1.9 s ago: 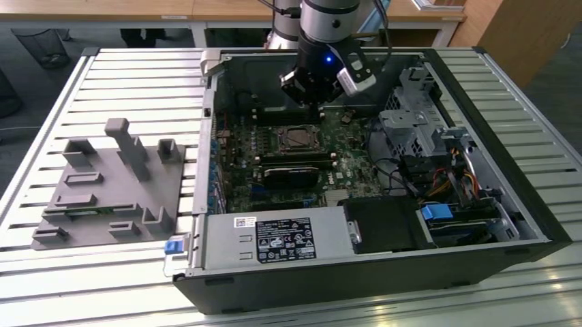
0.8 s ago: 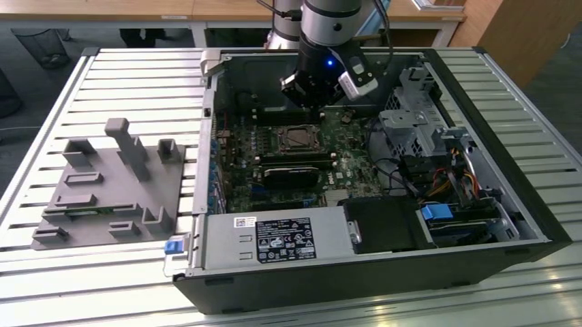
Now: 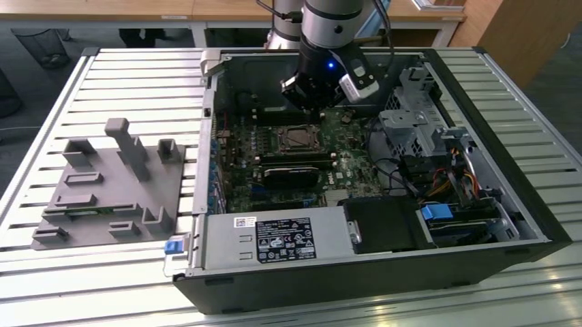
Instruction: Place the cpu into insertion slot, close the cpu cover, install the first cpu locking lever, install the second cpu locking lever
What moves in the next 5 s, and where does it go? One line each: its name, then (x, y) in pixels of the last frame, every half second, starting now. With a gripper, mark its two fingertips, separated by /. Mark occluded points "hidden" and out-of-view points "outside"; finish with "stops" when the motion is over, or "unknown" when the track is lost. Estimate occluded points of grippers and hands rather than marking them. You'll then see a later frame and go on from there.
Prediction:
gripper: (312, 128)/(312, 128) (312, 129)/(312, 129) (313, 129)/(312, 129) (313, 130)/(312, 130) (313, 130)/(312, 130) (313, 131)/(313, 131) (313, 132)/(313, 132) (313, 135)/(312, 135) (312, 136)/(312, 136) (308, 145)/(308, 145) (308, 144)/(307, 144)

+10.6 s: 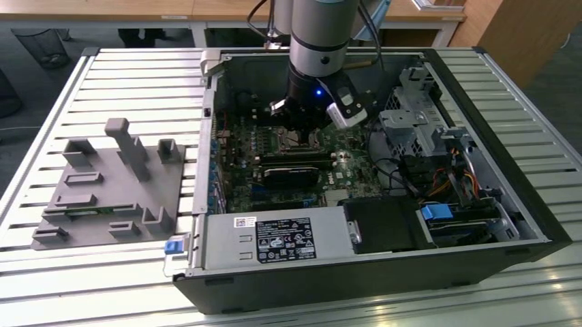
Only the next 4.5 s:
gripper: (304, 147)/(304, 147) (304, 147)/(304, 147) (303, 148)/(303, 148) (302, 149)/(302, 149) (301, 151)/(300, 151) (297, 152)/(297, 152) (296, 154)/(296, 154) (293, 153)/(293, 153) (292, 155)/(292, 155) (290, 156)/(290, 156)

